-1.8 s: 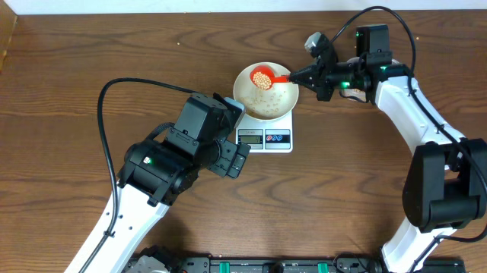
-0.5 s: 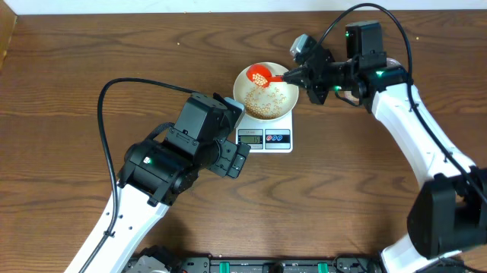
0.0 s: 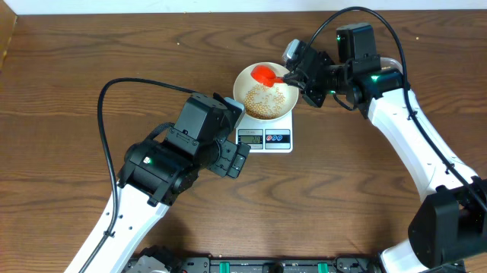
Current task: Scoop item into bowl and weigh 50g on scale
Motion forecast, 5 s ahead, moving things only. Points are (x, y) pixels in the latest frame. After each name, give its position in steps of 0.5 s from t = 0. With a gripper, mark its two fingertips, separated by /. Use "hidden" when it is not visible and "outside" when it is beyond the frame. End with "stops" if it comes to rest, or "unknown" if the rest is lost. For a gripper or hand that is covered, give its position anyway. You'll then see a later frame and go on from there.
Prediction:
red plastic scoop: (268, 76) (273, 71) (301, 49) (372, 69) hidden hidden hidden (364, 74) (365, 79) (371, 80) (381, 80)
robot's right gripper: (286, 79)/(286, 79) (285, 79)/(285, 79) (334, 53)/(334, 53) (387, 75)/(387, 75) (387, 83)/(387, 83) (382, 78)/(382, 78) (370, 79)/(370, 79) (363, 77)/(363, 77) (373, 80)/(373, 80) (385, 83)/(385, 83) (398, 83)/(398, 83)

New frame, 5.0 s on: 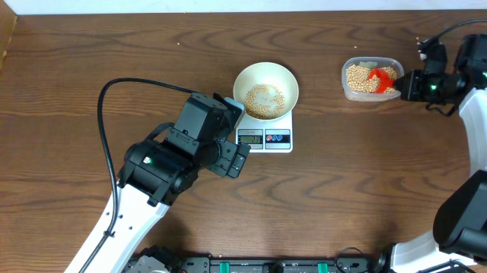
red plastic scoop: (381, 80) (377, 80) (369, 80) (371, 80) (372, 78) (373, 75) (375, 69) (376, 62) (362, 57) (319, 48) (281, 48)
robot's right gripper: (398, 83)/(398, 83) (394, 87)/(394, 87) (382, 84)/(382, 84) (389, 84)/(389, 84) (393, 83)/(393, 83) (394, 82)/(394, 82) (401, 76)/(401, 76) (403, 71)/(403, 71) (397, 68)/(397, 68) (345, 44)/(345, 44) (309, 51)/(309, 51)

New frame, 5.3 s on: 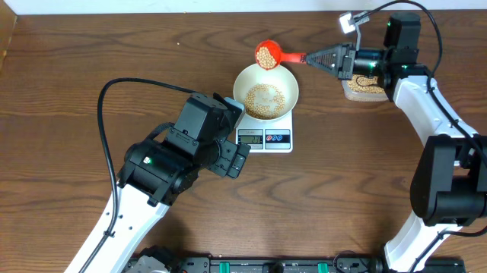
red plastic scoop: (275, 55) (275, 57) (271, 63) (268, 67) (268, 68) (269, 68) (269, 70) (269, 71) (269, 72) (270, 73) (270, 77)
robot's right gripper: (307, 58)/(307, 58) (307, 59)/(307, 59) (300, 67)/(300, 67) (299, 68)/(299, 68) (300, 70)/(300, 70) (300, 70)/(300, 70) (300, 71)/(300, 71) (300, 72)/(300, 72) (300, 74)/(300, 74) (301, 73)/(301, 73) (300, 78)/(300, 78)

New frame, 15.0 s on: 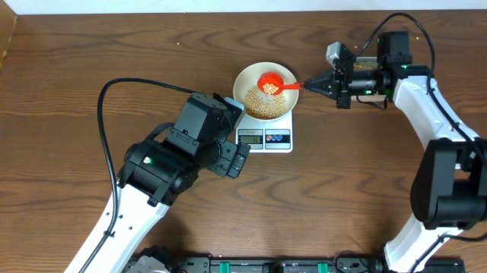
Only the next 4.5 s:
red plastic scoop: (276, 84) (273, 86) (271, 87) (271, 87) (271, 86) (272, 87) (274, 84) (274, 85) (273, 80) (297, 41)
robot's right gripper: (306, 84)/(306, 84) (300, 87)/(300, 87) (300, 87)/(300, 87) (302, 83)/(302, 83) (297, 86)/(297, 86) (299, 86)/(299, 86) (300, 85)/(300, 85) (295, 87)/(295, 87) (297, 84)/(297, 84) (327, 49)/(327, 49)

